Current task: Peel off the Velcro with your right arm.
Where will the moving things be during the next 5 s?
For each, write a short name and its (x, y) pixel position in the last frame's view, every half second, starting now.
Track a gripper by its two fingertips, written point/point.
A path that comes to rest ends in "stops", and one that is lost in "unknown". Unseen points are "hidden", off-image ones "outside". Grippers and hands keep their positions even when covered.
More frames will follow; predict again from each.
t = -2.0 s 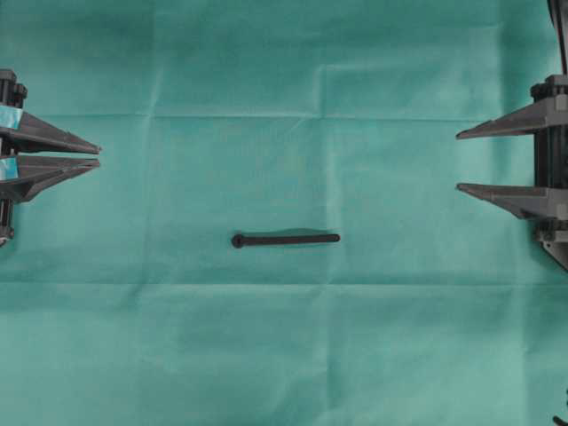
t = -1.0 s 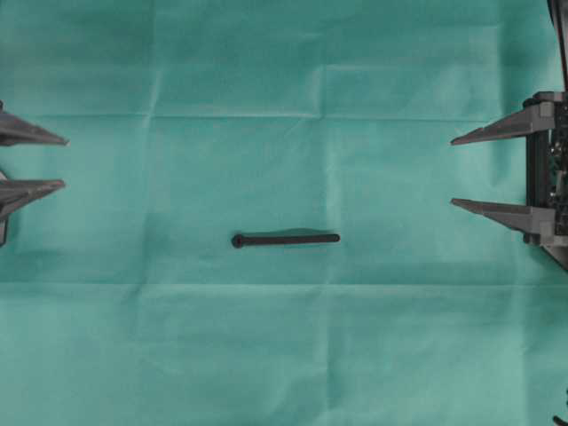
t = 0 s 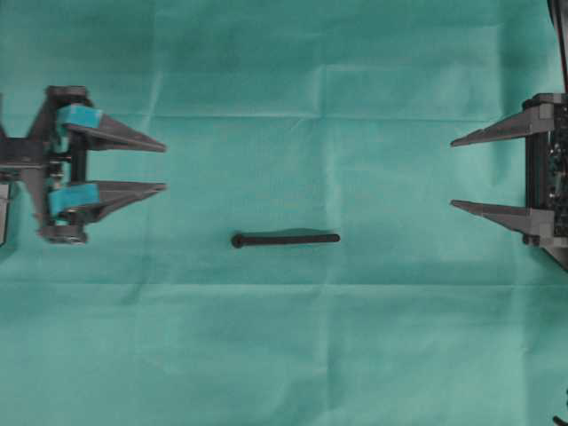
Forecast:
black Velcro strap: (285, 240) (285, 240) (285, 240) (285, 240) (285, 240) (285, 240) (285, 240) (285, 238) (286, 232) (286, 223) (280, 207)
left gripper: (167, 148)/(167, 186) (230, 155)/(232, 192) (271, 168)/(272, 204) (278, 188)/(278, 222) (282, 201)/(282, 235) (283, 213)/(282, 244) (282, 219)/(281, 249) (277, 230)/(277, 244) (275, 228)/(275, 237) (273, 221)/(273, 228) (265, 208)/(264, 216)
right gripper: (450, 144)/(450, 202) (451, 147)/(451, 205) (452, 148)/(452, 206) (453, 148)/(453, 205) (453, 149)/(453, 205) (453, 150)/(453, 207) (453, 150)/(453, 207) (453, 150)/(453, 207) (453, 151)/(453, 208) (446, 150)/(446, 207) (411, 142)/(411, 200)

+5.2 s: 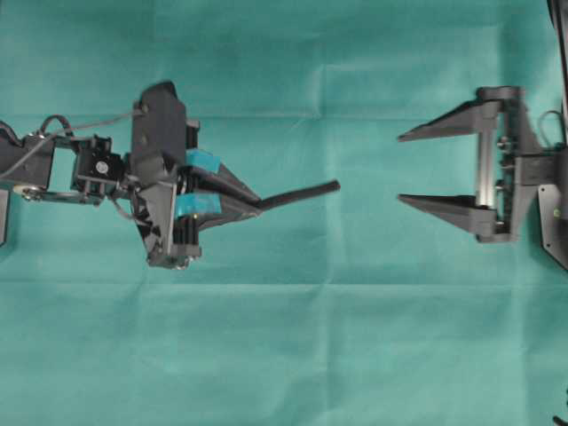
black Velcro strap: (278, 201) (263, 175) (257, 168) (255, 165) (255, 165) (254, 164) (253, 163) (253, 161) (252, 159) stops
left gripper: (262, 202)/(261, 211) (253, 182)/(252, 189) (248, 176)/(248, 182) (247, 172)/(247, 179) (246, 172)/(246, 179) (246, 171)/(246, 178) (246, 170)/(246, 177) (245, 169)/(246, 175) stops
right gripper: (398, 138)/(398, 197) (349, 133)/(350, 188) (337, 119)/(334, 174) (322, 116)/(320, 172) (315, 117)/(312, 172) (311, 117)/(309, 173) (309, 117)/(308, 171) (308, 116)/(308, 168) (308, 120)/(308, 165) (307, 126)/(307, 157) (306, 129)/(307, 152)

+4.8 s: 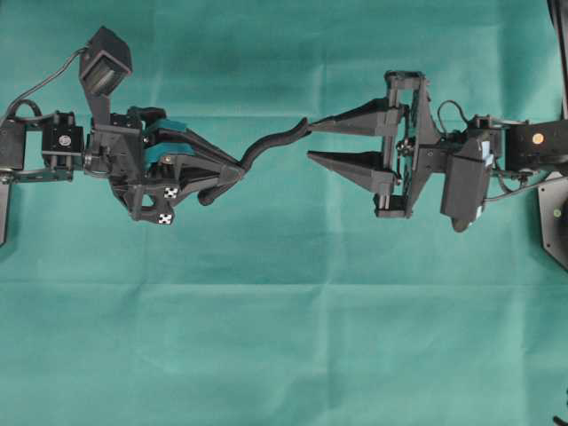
right gripper: (307, 128)/(307, 154) (304, 132)/(307, 149) (304, 131)/(307, 147) (305, 136)/(306, 141) (302, 137)/(303, 142) (287, 144)/(288, 149) (271, 154)/(271, 159) (255, 166)/(255, 171) (241, 177)/(242, 181) (232, 187)/(232, 191) (220, 203)/(221, 207)

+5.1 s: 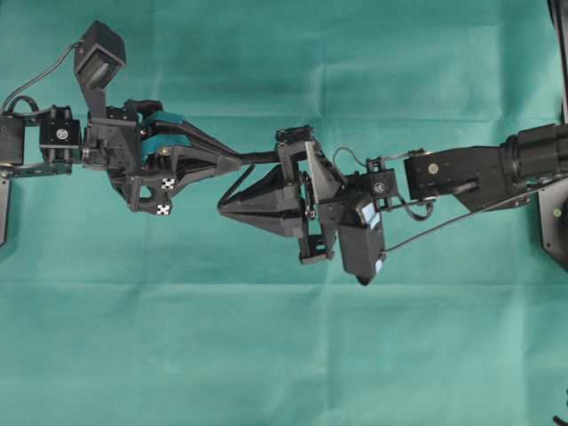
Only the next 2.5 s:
black Velcro strap: (247, 164) (241, 167) (237, 169) (233, 169) (232, 164) (230, 162)
left gripper: (241, 156)/(241, 163) (241, 157)/(241, 163) (241, 155)/(240, 162) (240, 149)/(240, 157) (239, 140)/(239, 148) (238, 137)/(238, 144)
right gripper: (217, 207)/(218, 211) (203, 217)/(204, 221) (193, 231)/(194, 236) (194, 247)/(195, 253) (196, 255)/(197, 259) (198, 258)/(199, 263)

